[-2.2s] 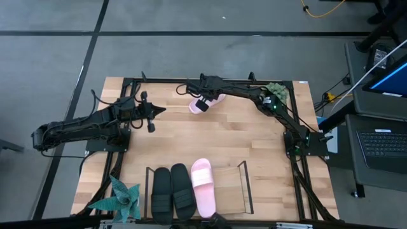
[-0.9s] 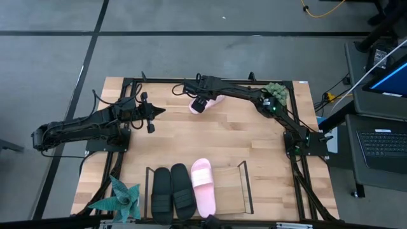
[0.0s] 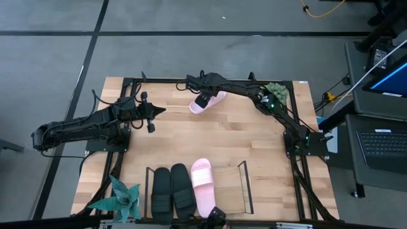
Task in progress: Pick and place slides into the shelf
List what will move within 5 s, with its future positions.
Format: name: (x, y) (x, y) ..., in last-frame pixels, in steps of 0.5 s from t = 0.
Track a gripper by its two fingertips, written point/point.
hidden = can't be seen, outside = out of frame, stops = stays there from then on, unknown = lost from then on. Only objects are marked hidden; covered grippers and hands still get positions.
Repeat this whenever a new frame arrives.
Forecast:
pink slide sandal: (208, 102) (208, 102) (208, 102) (206, 103) (204, 104) (209, 101) (217, 99) (217, 114) (217, 140) (225, 158) (228, 175)
robot's right gripper: (208, 95)/(213, 87) (208, 95)/(213, 87) (209, 95)/(213, 90) (211, 94)/(211, 93) (206, 95)/(207, 95) (204, 89)/(204, 88) (218, 88)/(218, 87) (218, 102)/(218, 102) (216, 126)/(216, 125) (226, 146)/(226, 146) (230, 165)/(230, 165)

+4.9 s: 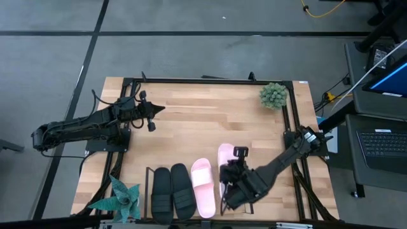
pink slide sandal: (228, 172) (230, 184) (227, 191) (226, 190) (226, 190) (226, 188) (228, 184) stops
robot's right gripper: (229, 161)/(229, 161) (230, 174)/(230, 173) (227, 180)/(227, 179) (226, 180)/(226, 179) (226, 179)/(226, 178) (227, 179)/(227, 178) (227, 180)/(227, 177) (226, 183)/(227, 176) (225, 185)/(226, 175) (223, 185)/(224, 175) (220, 164)/(220, 164)

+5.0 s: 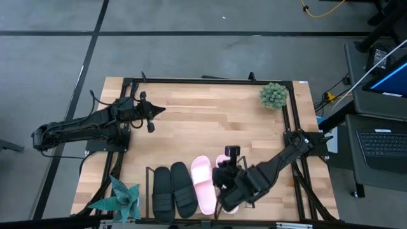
robot's left gripper: (166, 109)/(166, 109) (165, 113)/(165, 113) (163, 113)/(163, 113) (150, 116)/(150, 116) (156, 122)/(156, 122) (160, 125)/(160, 125) stops
robot's right gripper: (220, 164)/(220, 164) (217, 151)/(217, 151) (224, 142)/(224, 141) (232, 137)/(232, 137) (231, 134)/(231, 134) (230, 132)/(230, 132) (240, 120)/(240, 120) (243, 124)/(243, 124) stops

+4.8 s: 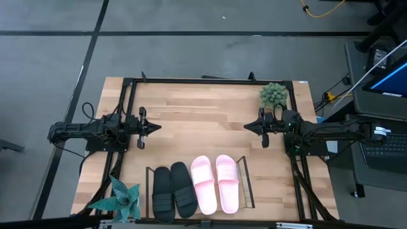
robot's right gripper: (243, 127)/(243, 127) (245, 125)/(245, 124) (254, 132)/(254, 132) (256, 136)/(256, 135) (256, 130)/(256, 129) stops

